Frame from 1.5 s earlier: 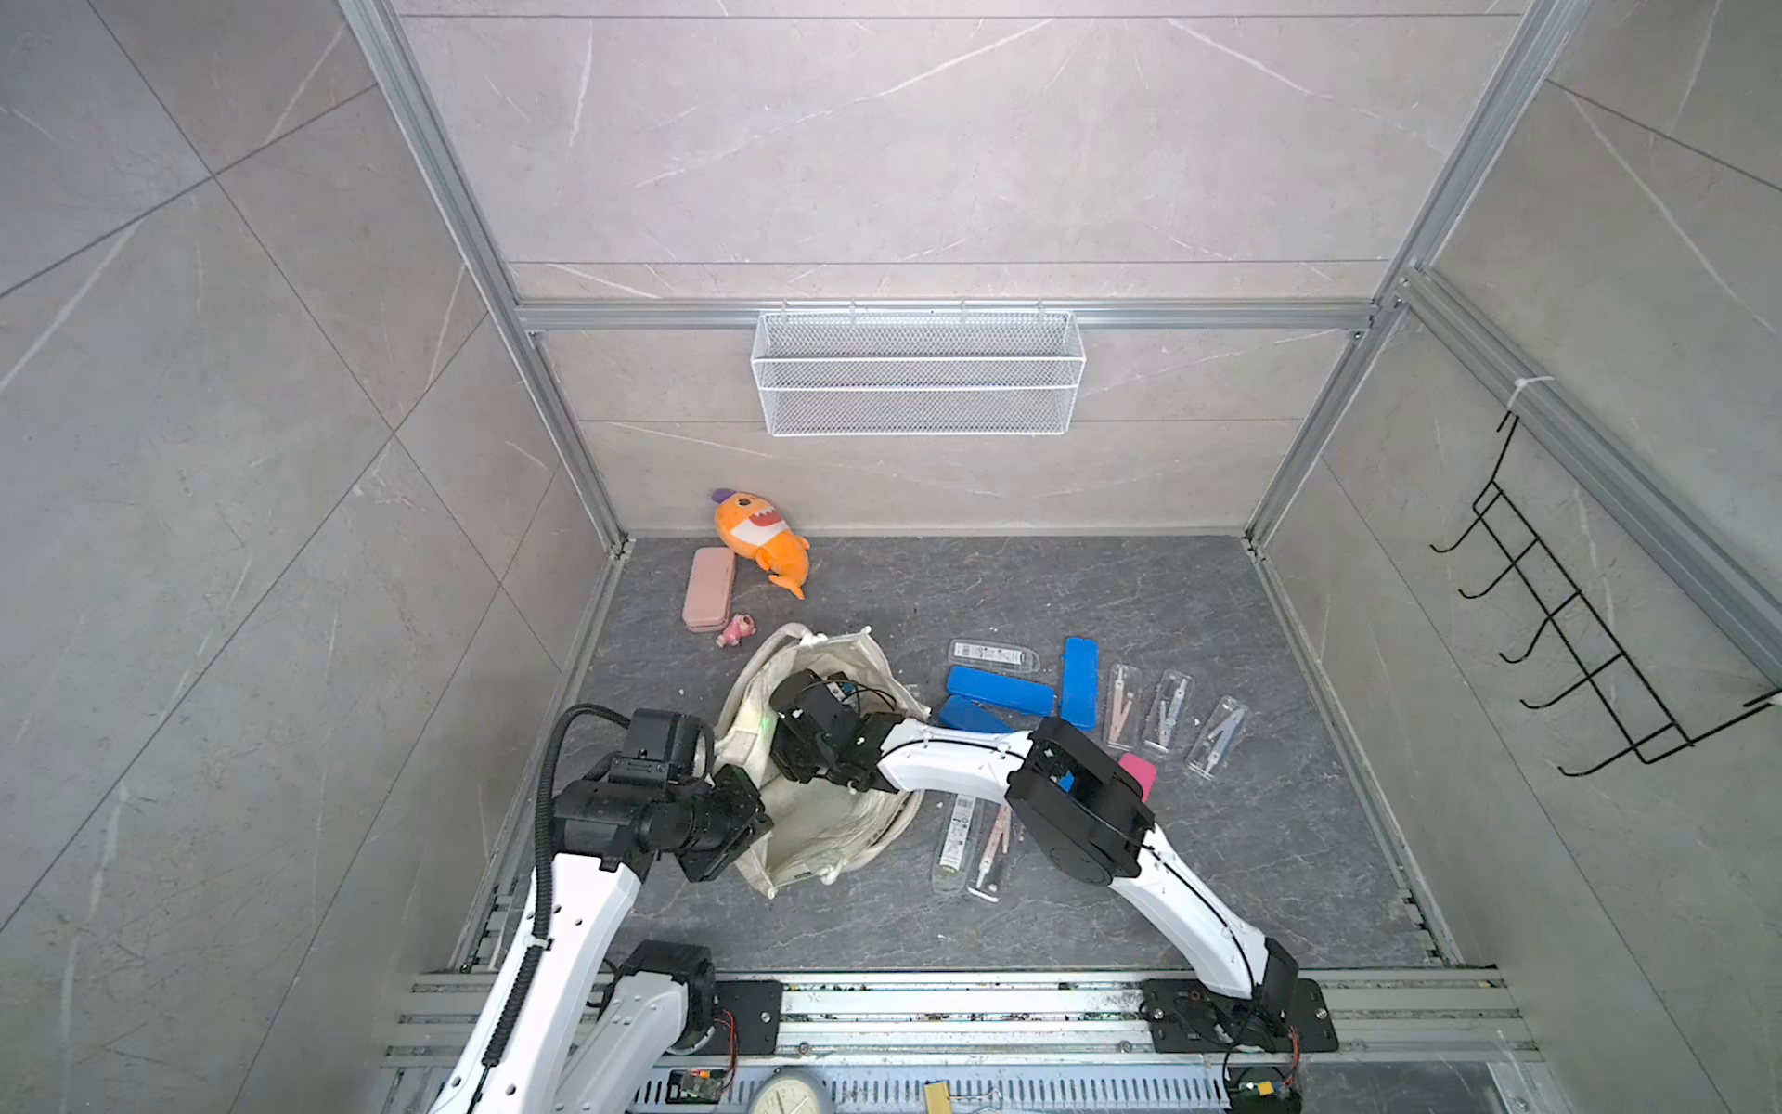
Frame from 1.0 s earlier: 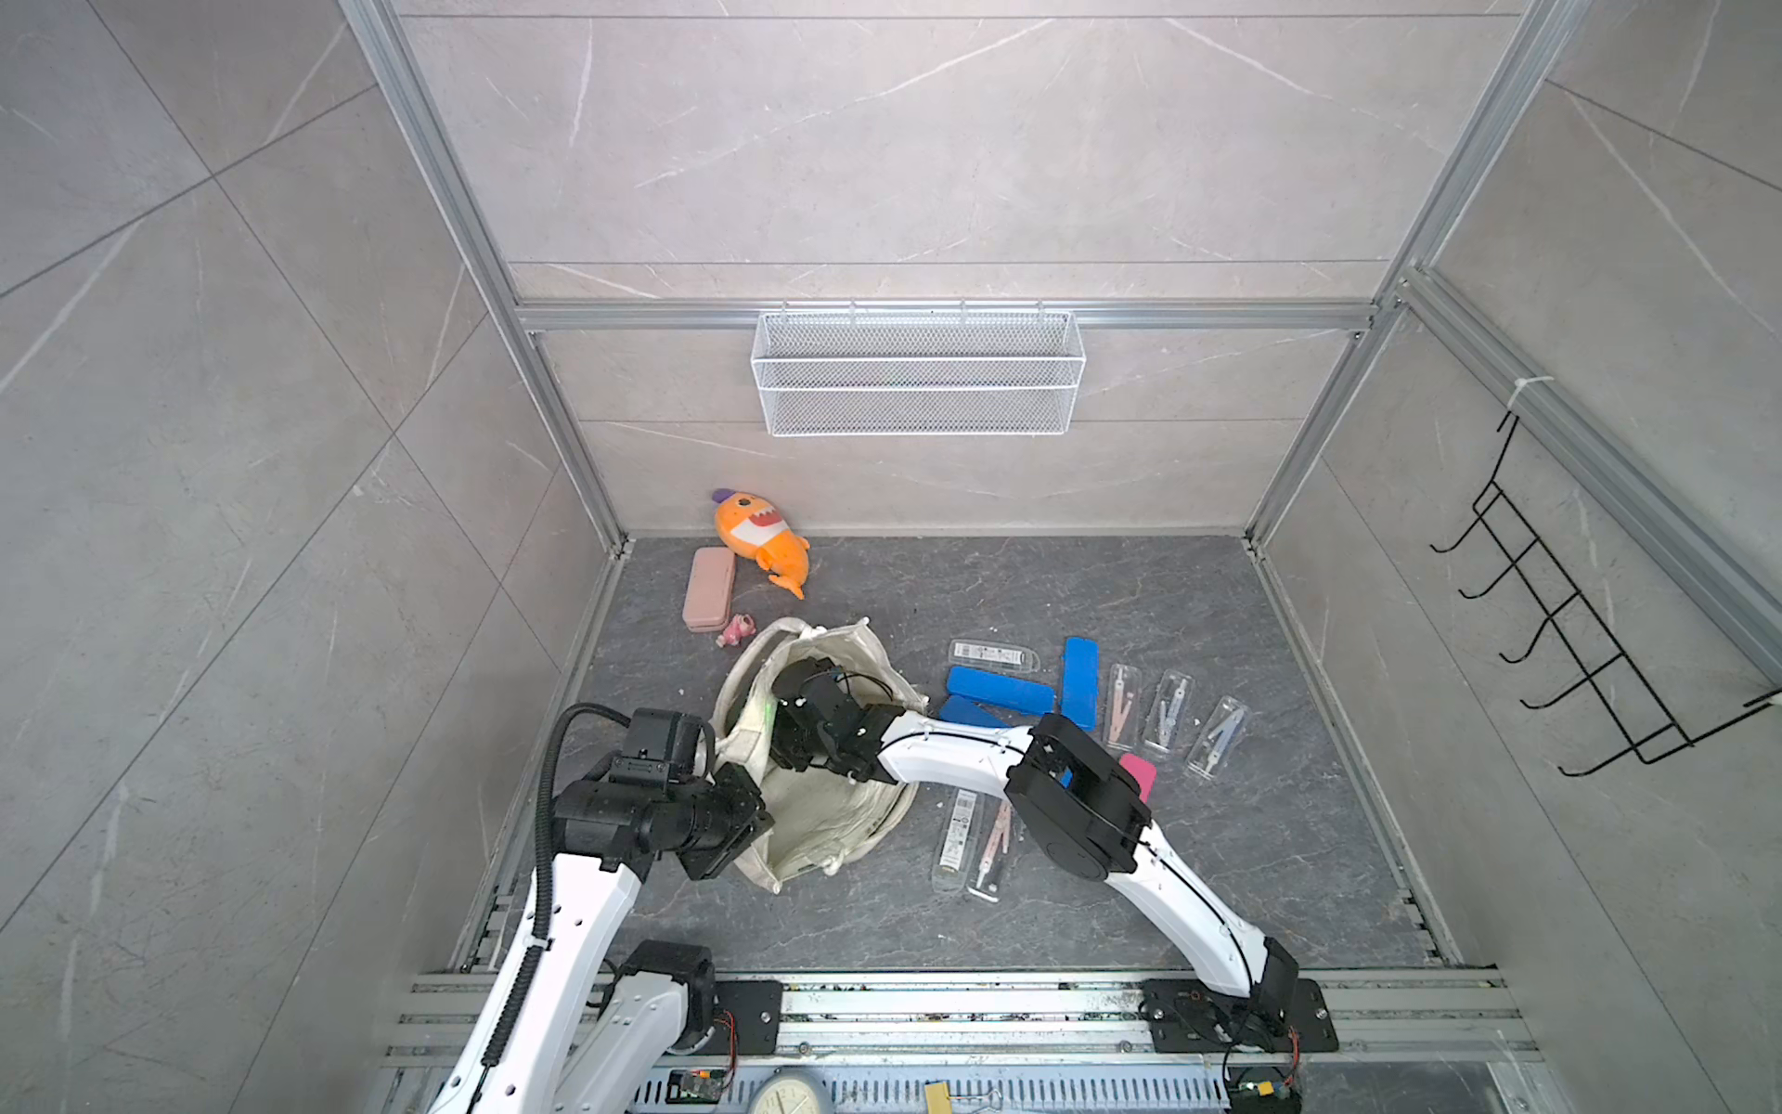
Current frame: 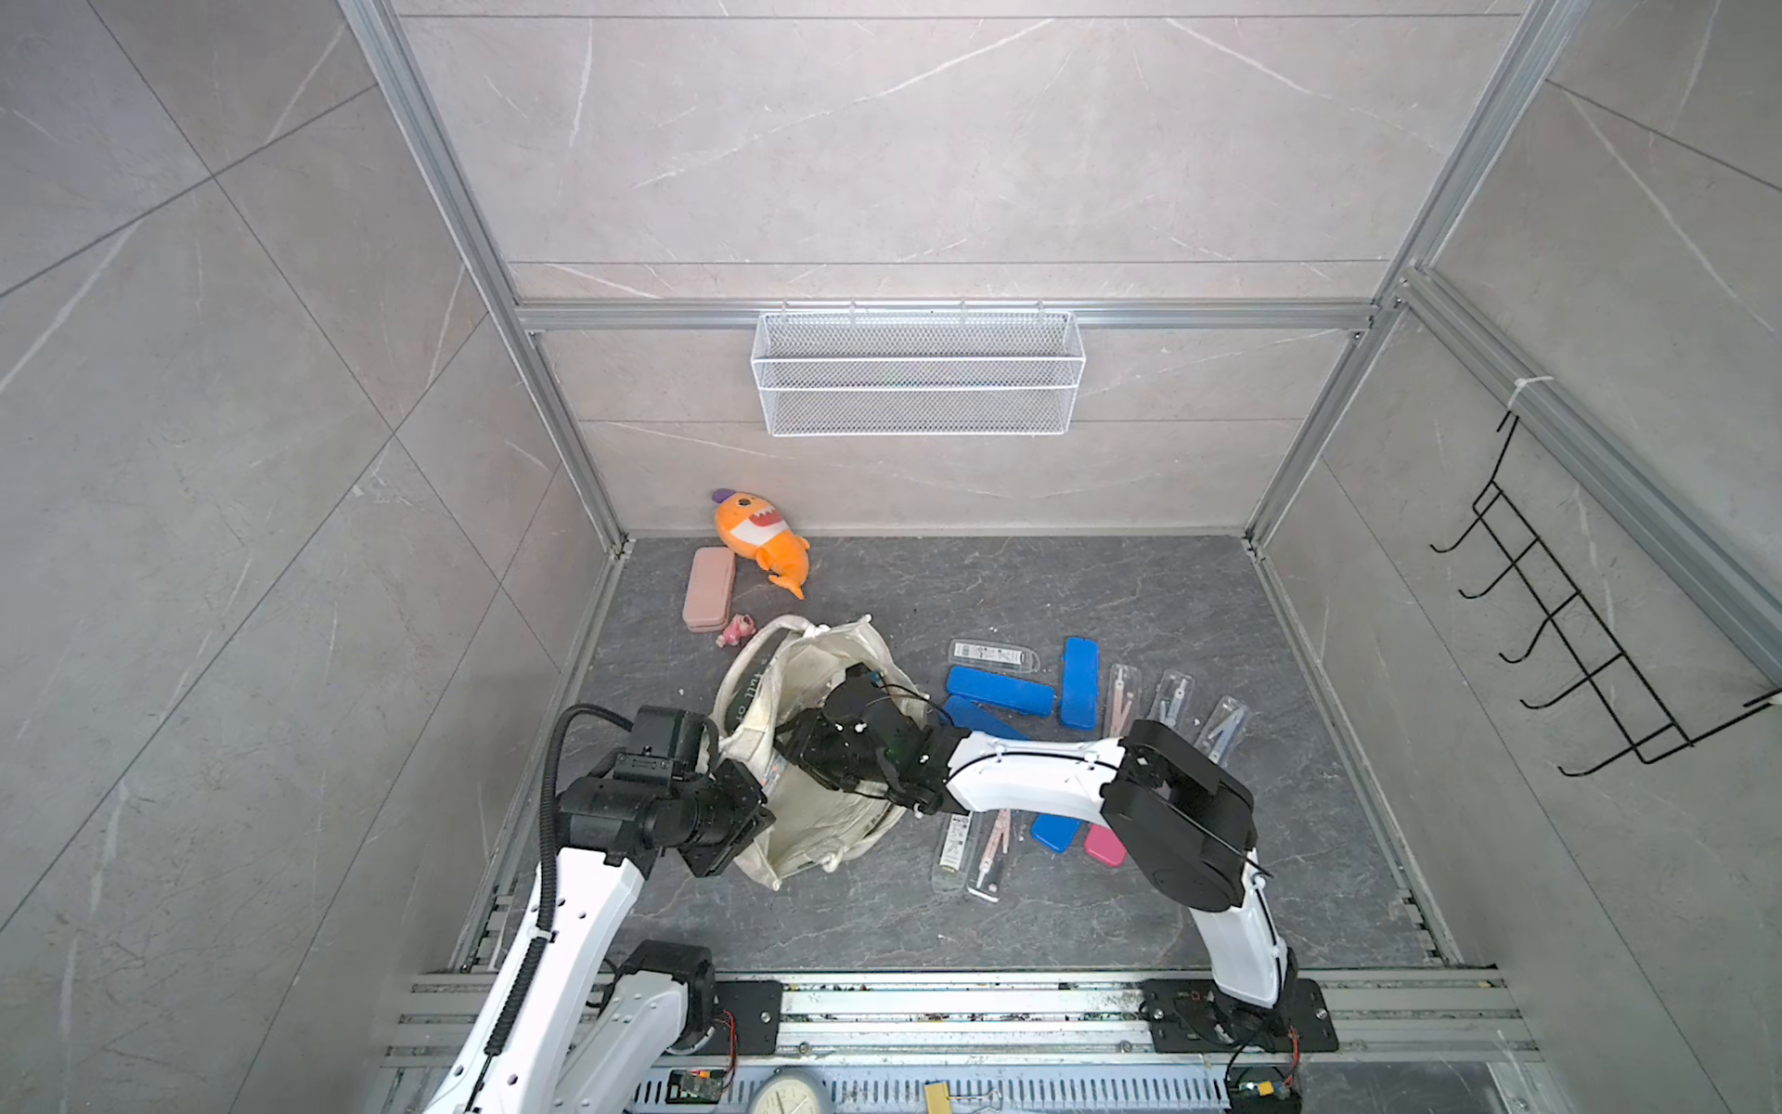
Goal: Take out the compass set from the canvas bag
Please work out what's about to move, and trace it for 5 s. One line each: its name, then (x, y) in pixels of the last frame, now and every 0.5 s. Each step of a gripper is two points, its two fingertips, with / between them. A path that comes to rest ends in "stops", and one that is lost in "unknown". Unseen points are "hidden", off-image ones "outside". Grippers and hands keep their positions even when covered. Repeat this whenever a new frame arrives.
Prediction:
cream canvas bag: (816, 749) (819, 734) (823, 719) (819, 703) (819, 699) (819, 699) (820, 708) (822, 719) (828, 734) stops
clear case with blue compass: hidden hidden (955, 710) (922, 815) (911, 863) stops
robot's left gripper: (775, 816)/(775, 815) (777, 807)/(778, 806) (780, 793)/(781, 792) (770, 764)/(770, 763) (768, 758)/(768, 757) (768, 758)/(768, 757) (767, 758)/(768, 757) (772, 783)/(773, 782) (786, 800)/(786, 800) (793, 812)/(793, 811) (796, 813)/(797, 812)
robot's right gripper: (769, 737)/(791, 752) (799, 718)/(825, 729) (901, 680)/(928, 688) (912, 813)/(944, 816) (893, 855)/(925, 863) (902, 853)/(940, 863) (916, 832)/(959, 844) (837, 763)/(870, 768) (811, 743)/(840, 759) (797, 705)/(828, 732) (799, 698)/(826, 727)

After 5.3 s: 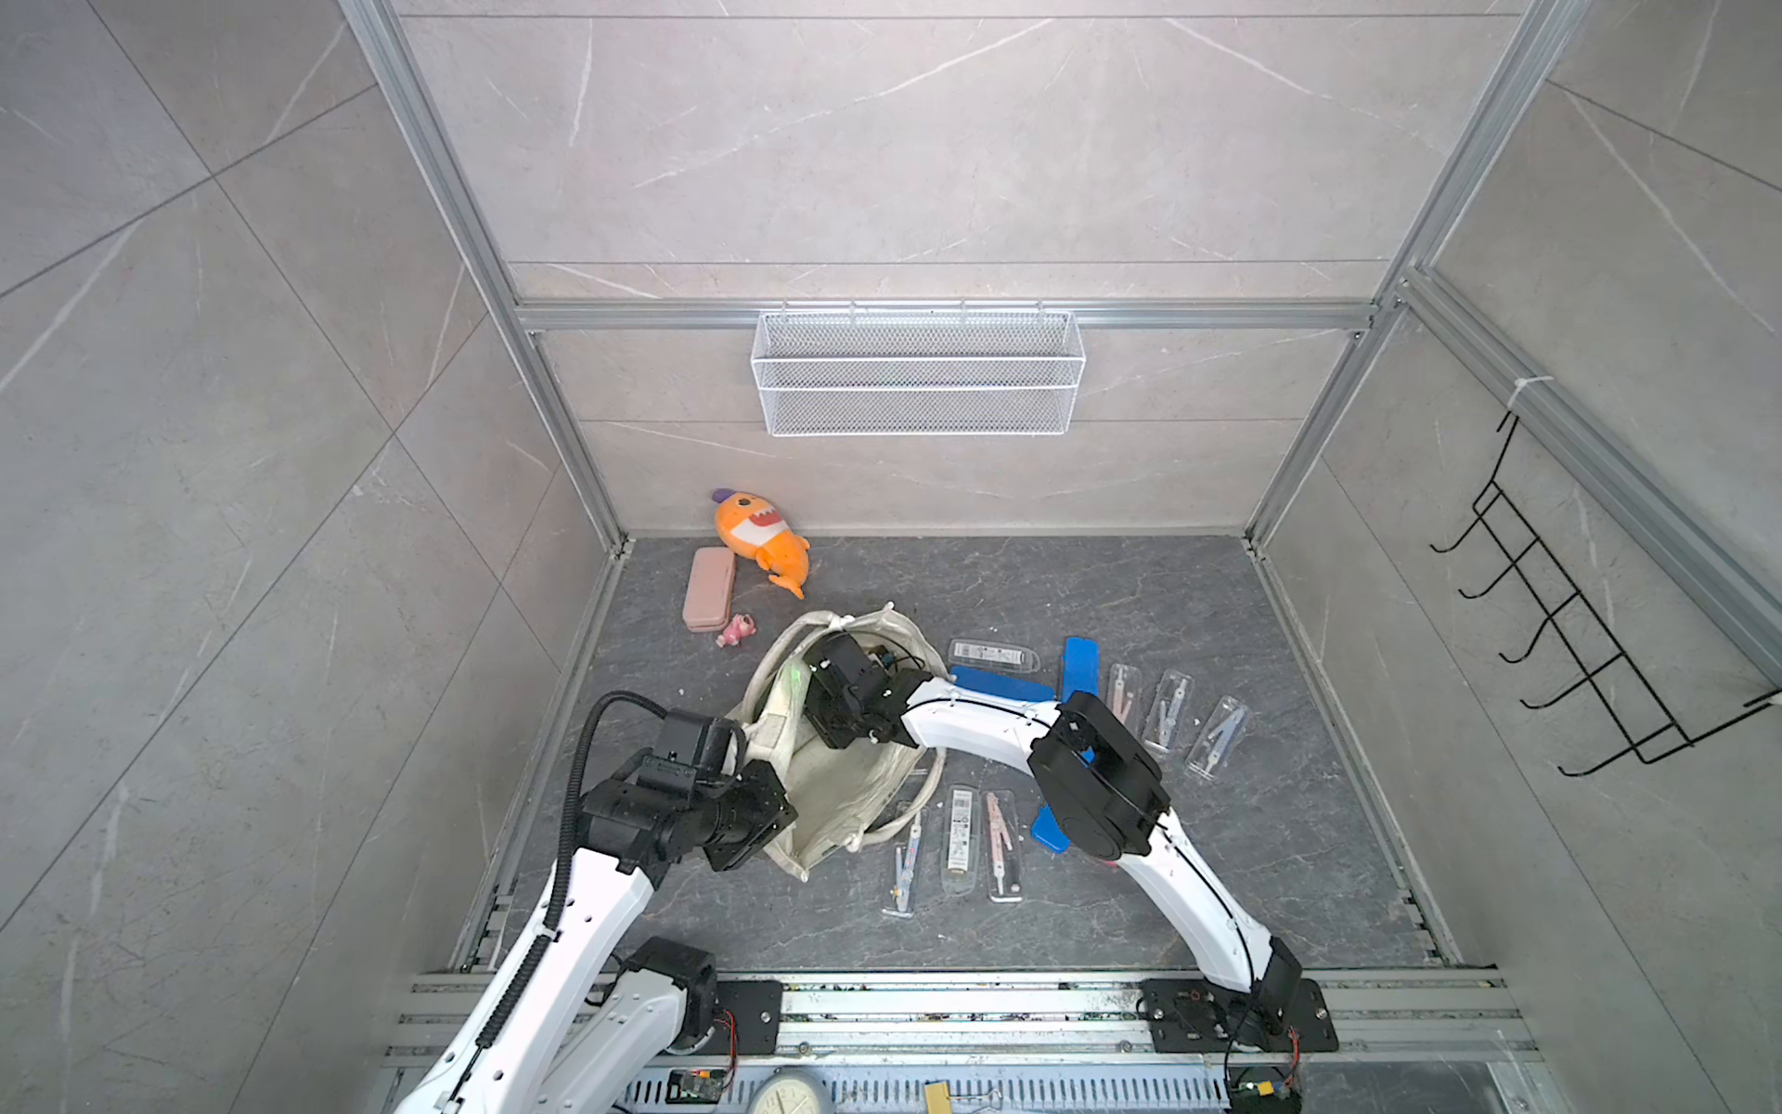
cream canvas bag: (835, 741) (838, 741) (838, 744) (841, 738) (835, 727) (771, 660) (750, 644) (753, 643) (783, 642) (816, 641) (821, 643)
translucent bluish compass case: hidden hidden hidden hidden (858, 685) (925, 682) hidden (852, 844) stops
robot's left gripper: (797, 813)/(798, 813) (798, 815)/(799, 814) (801, 817)/(801, 816) (800, 808)/(800, 807) (799, 792)/(800, 791) (760, 722)/(761, 721) (755, 679)/(755, 678) (759, 685)/(759, 684) (784, 688)/(785, 687) (764, 694)/(794, 633) (679, 676)/(737, 626)
robot's right gripper: (794, 692)/(816, 720) (792, 690)/(807, 714) (793, 701)/(812, 722) (804, 734)/(827, 752) (821, 717)/(848, 730) (894, 723)/(922, 732) (841, 854)/(871, 858) (825, 865)/(867, 873) (850, 832)/(895, 844) (902, 789)/(948, 803) (1006, 712)/(1061, 723)

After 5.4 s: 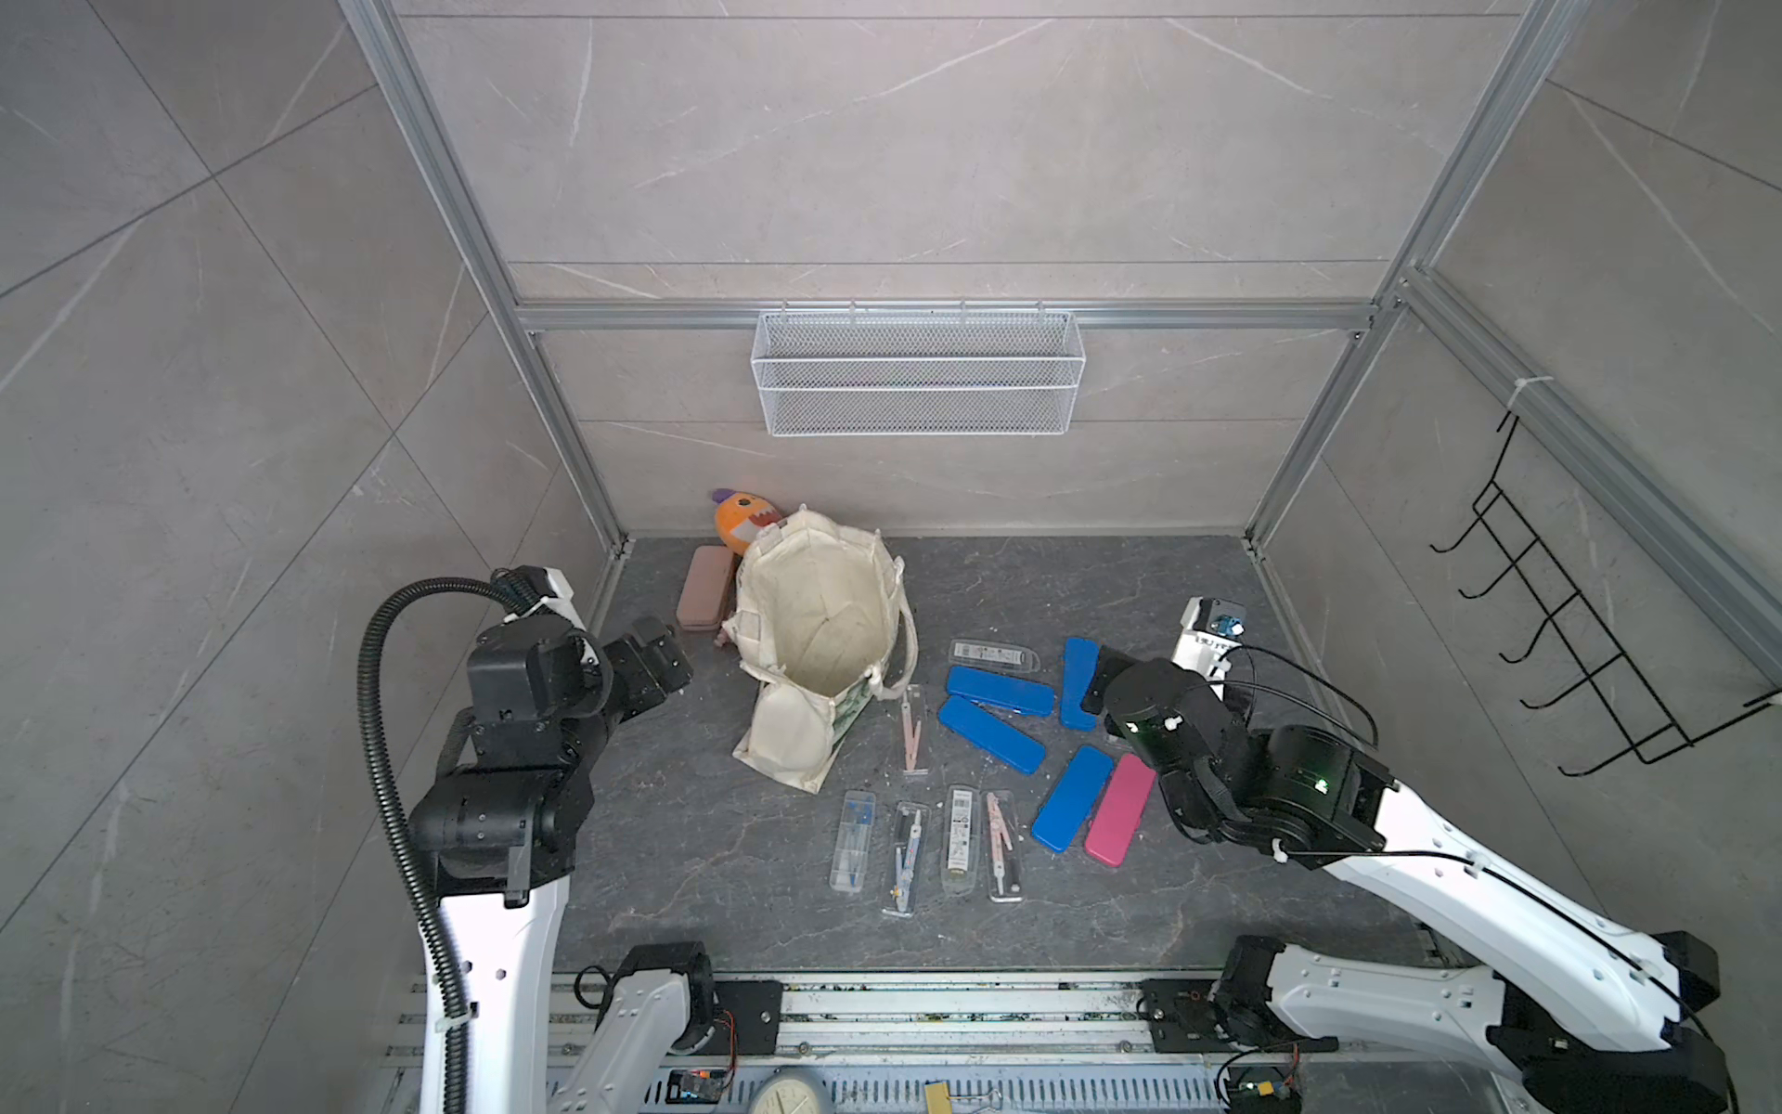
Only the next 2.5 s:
robot's left gripper: (595, 659)/(673, 621) (611, 744)/(684, 711) (632, 745)/(699, 719) (662, 714)/(727, 701) stops
robot's right gripper: (1103, 650)/(1190, 676) (1205, 719)/(1294, 754) (1179, 721)/(1255, 745) (1146, 688)/(1217, 701) (1141, 680)/(1209, 689) (1140, 679)/(1209, 688)

